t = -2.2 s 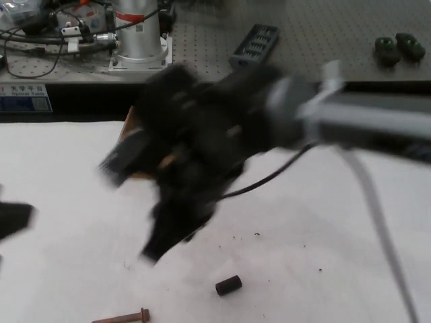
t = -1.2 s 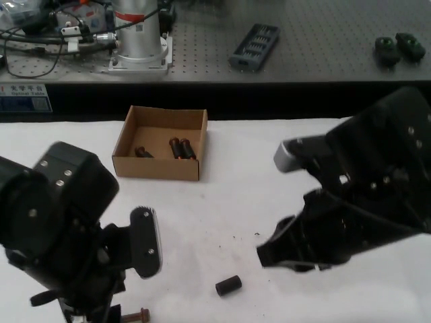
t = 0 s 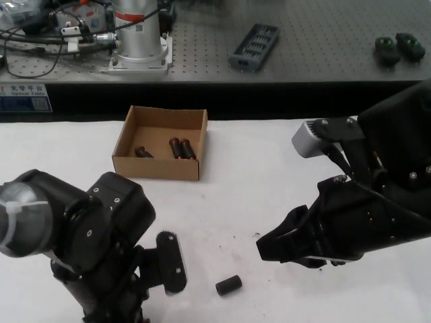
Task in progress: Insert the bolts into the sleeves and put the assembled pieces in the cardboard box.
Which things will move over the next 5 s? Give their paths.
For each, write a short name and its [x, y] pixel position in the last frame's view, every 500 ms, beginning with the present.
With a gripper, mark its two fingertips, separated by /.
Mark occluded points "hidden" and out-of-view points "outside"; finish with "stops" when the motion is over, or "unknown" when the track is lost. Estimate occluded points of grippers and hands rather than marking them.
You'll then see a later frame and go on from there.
reddish brown bolt: hidden hidden [72, 124] [60, 117] [65, 120] stops
black sleeve: [228, 285] [228, 285] [228, 285] [228, 285] [228, 285] [238, 277] [249, 268] [263, 301] stops
robot's left gripper: outside [148, 296]/[153, 300] [89, 169]/[95, 166] [55, 141]/[60, 138] [58, 142]/[63, 139] stops
robot's right gripper: [266, 244]/[281, 239] [272, 250]/[279, 232] [242, 259]/[246, 241] [233, 277]/[234, 255] [240, 291]/[239, 269] [239, 282]/[239, 275] [253, 271]/[259, 267] [266, 315]/[286, 299] [270, 316]/[286, 303] [265, 313]/[281, 301] [269, 303]/[275, 298]

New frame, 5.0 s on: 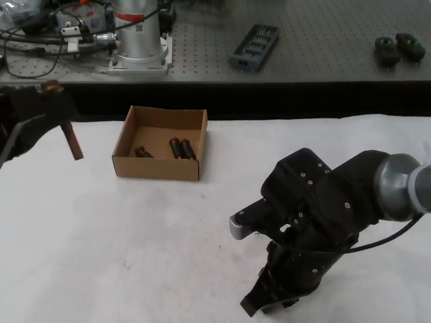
reddish brown bolt: [64, 119] [84, 85] [127, 97] [170, 109] [200, 124] [184, 144] [182, 132] [184, 138] [184, 145] [185, 147] [192, 151]
black sleeve: [263, 301] [207, 254] [204, 226] [202, 198] [202, 177] [211, 183] [208, 196] [202, 196] [201, 193] stops
robot's left gripper: [61, 143]/[66, 140] [68, 138]/[72, 135] [122, 92]/[124, 88] [159, 95]/[161, 92] [203, 131]/[206, 130] [182, 159]/[186, 159] [182, 144]/[185, 143] [183, 161]/[186, 159] [182, 158]/[185, 157] [185, 162]/[188, 160] [192, 165]/[195, 163]
robot's right gripper: [269, 303]/[275, 298] [209, 255]/[214, 252] [205, 152]/[208, 150] [203, 179]/[205, 178] [202, 181]/[204, 179] [212, 186]/[213, 185] [211, 202]/[213, 201] [203, 202]/[205, 200] [202, 199]/[204, 197] stops

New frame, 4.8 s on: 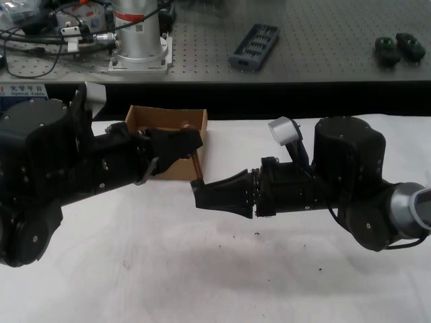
reddish brown bolt: [193, 151] [192, 151] [184, 147] [180, 144] [184, 148] [187, 154] [189, 156] [191, 156] [191, 149] [190, 130] [189, 112]
black sleeve: [199, 191] [199, 191] [199, 191] [199, 191] [198, 190] [197, 189] [197, 190] [198, 183] [196, 162] [191, 134] [187, 107]
robot's left gripper: [192, 165]/[195, 163] [193, 166]/[196, 164] [186, 164]/[189, 162] [180, 158]/[182, 156] [186, 164]/[189, 162] [188, 170]/[191, 167] [192, 176]/[194, 174] [194, 174]/[196, 173] [195, 174]/[197, 174] [187, 169]/[203, 168] [103, 139]/[118, 140]
robot's right gripper: [201, 198]/[202, 196] [201, 198]/[202, 197] [201, 199]/[202, 197] [201, 199]/[202, 197] [201, 198]/[202, 196] [199, 196]/[200, 195] [199, 198]/[199, 197] [202, 190]/[202, 188] [200, 178]/[201, 177] [205, 172]/[206, 170] [187, 114]/[190, 114]

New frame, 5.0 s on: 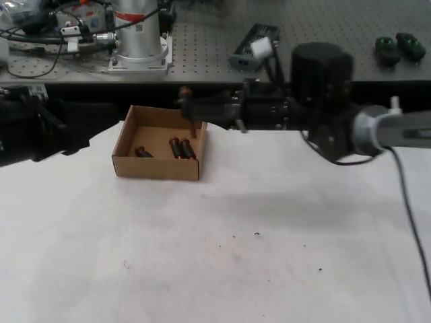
reddish brown bolt: [189, 112] [177, 126] [164, 143] [157, 151] [154, 152] stops
black sleeve: [187, 107] [175, 119] [162, 139] [155, 149] [153, 150] stops
robot's left gripper: [103, 139]/[118, 140] [88, 168]/[88, 168] [87, 184]/[87, 184] [48, 64]/[53, 65] outside outside outside outside stops
robot's right gripper: [187, 114]/[190, 114] [173, 122]/[176, 123] [169, 122]/[179, 127] outside outside [371, 42]/[375, 40] [392, 171]/[395, 169] [392, 215]/[396, 214] stops

